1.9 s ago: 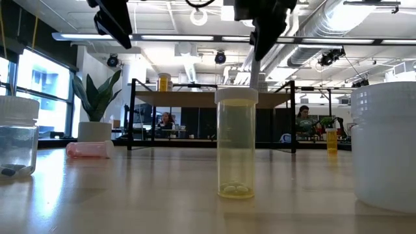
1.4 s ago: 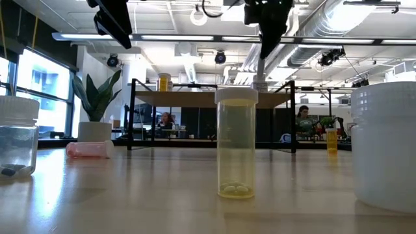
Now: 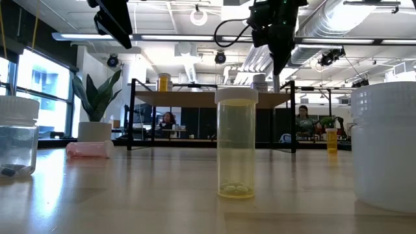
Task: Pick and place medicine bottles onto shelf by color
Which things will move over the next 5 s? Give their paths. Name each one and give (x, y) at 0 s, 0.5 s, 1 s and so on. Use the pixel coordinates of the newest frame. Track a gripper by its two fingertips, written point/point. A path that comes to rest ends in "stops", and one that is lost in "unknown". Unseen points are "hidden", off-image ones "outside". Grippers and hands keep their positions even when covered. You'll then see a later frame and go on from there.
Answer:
robot's left gripper: (129, 48)/(130, 35) (128, 47)/(129, 34) (115, 46)/(112, 31) (67, 36)/(55, 16) (4, 24)/outside outside outside outside outside outside outside
robot's right gripper: (275, 77)/(275, 78) (273, 77)/(273, 80) (270, 76)/(271, 79) (260, 62)/(261, 65) (258, 54)/(260, 57) stops

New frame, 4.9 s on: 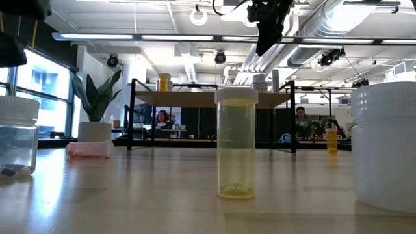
purple-pink pill bottle: hidden (107, 57) (117, 59) (133, 62) (150, 66) (152, 76) (150, 79) stops
robot's left gripper: outside (83, 60)/(78, 52) (128, 51)/(128, 46) (146, 46)/(148, 43) (153, 62)/(153, 60) (151, 74)/(151, 72) (149, 77)/(149, 76) (148, 79)/(148, 78) (147, 80)/(147, 78) (146, 78)/(146, 76) (138, 58)/(139, 55)
robot's right gripper: (257, 54)/(259, 57) (257, 54)/(259, 57) (256, 54)/(260, 57) (255, 53)/(259, 56) (254, 53)/(259, 56) (254, 53)/(259, 56) (255, 53)/(260, 56) (251, 38)/(255, 43) (253, 26)/(257, 32) (265, 22)/(269, 28) (298, 44)/(302, 48)

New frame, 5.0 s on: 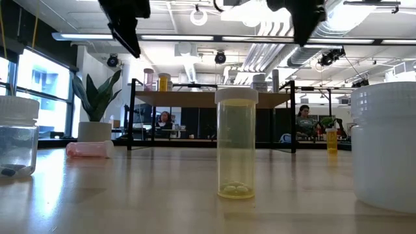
small white bottle: hidden hidden hidden hidden hidden hidden hidden (255, 72) (227, 43) (197, 43) (190, 64)
robot's left gripper: (138, 58)/(139, 55) (132, 44)/(133, 40) stops
robot's right gripper: (298, 44)/(302, 48) (335, 65)/(344, 69) (361, 103)/(383, 105) (370, 138)/(398, 140) (371, 153)/(398, 156) (372, 153)/(387, 155) (284, 114)/(292, 123) (244, 58)/(248, 68) (223, 27)/(226, 34) (191, 32)/(196, 35) (186, 54)/(192, 56)

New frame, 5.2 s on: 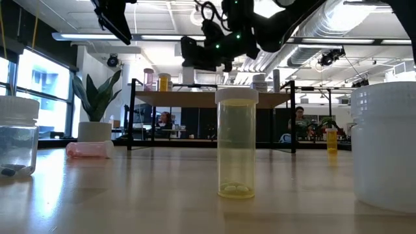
small white bottle: (188, 74) (193, 85) stops
robot's left gripper: (129, 44)/(130, 40) (129, 44)/(130, 40) (129, 44)/(130, 40) (128, 45)/(128, 41) (125, 48)/(126, 42) (111, 56)/(106, 45) (91, 41)/(77, 22) (68, 22)/outside (50, 57)/(12, 31) (41, 97)/outside (26, 123)/outside
robot's right gripper: (184, 64)/(190, 66) (188, 77)/(193, 78) (188, 81)/(195, 82) (188, 76)/(198, 78) (196, 55)/(206, 59) (212, 32)/(222, 38) (228, 31)/(237, 36) (231, 35)/(240, 40) (233, 40)/(242, 45) (236, 44)/(244, 48) (237, 46)/(246, 50)

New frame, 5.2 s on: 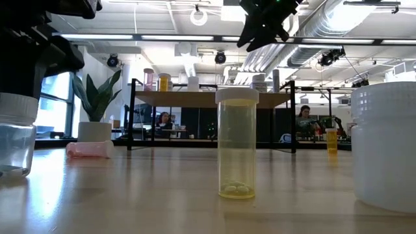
clear jar with white cap: (10, 136) (62, 93) (135, 63) (163, 48) (167, 46) (170, 59) (173, 72) (174, 79) stops
robot's left gripper: (24, 122)/outside (73, 88)/(59, 77) (144, 58)/(144, 51) (162, 44)/(163, 41) (164, 38)/(167, 35) (169, 57)/(171, 53) (172, 72)/(173, 69) (174, 79)/(175, 77) (173, 80)/(174, 78) (172, 78)/(173, 76) (170, 58)/(171, 54)
robot's right gripper: (238, 47)/(246, 51) (237, 47)/(246, 52) (240, 50)/(248, 54) (240, 50)/(249, 55) (241, 51)/(251, 57) (245, 55)/(255, 60) (245, 55)/(255, 60) (246, 55)/(256, 61) (246, 56)/(256, 62) (242, 48)/(251, 58) (250, 16)/(254, 36)

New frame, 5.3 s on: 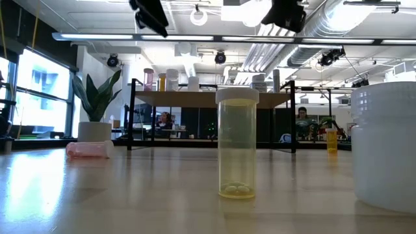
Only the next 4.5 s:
yellow pill vial with white cap: (237, 143) (237, 143) (237, 143) (237, 143) (237, 143) (237, 143) (236, 141) (202, 81) (187, 48) (199, 42)
robot's left gripper: (166, 37)/(167, 28) (150, 32)/(149, 15) (118, 40)/(114, 22) (79, 41)/(68, 19) (69, 38)/(56, 14) (70, 38)/(58, 15) (68, 41)/(56, 20) (75, 43)/(64, 24) (105, 54)/(100, 44) (144, 62)/(144, 55)
robot's right gripper: outside/(264, 23) outside/(278, 10) outside/(248, 11) (258, 21)/(227, 53) (258, 78)/(224, 99) (257, 113)/(226, 125) (247, 115)/(234, 122) (207, 64)/(202, 74) (185, 32)/(185, 39) (200, 33)/(201, 38)

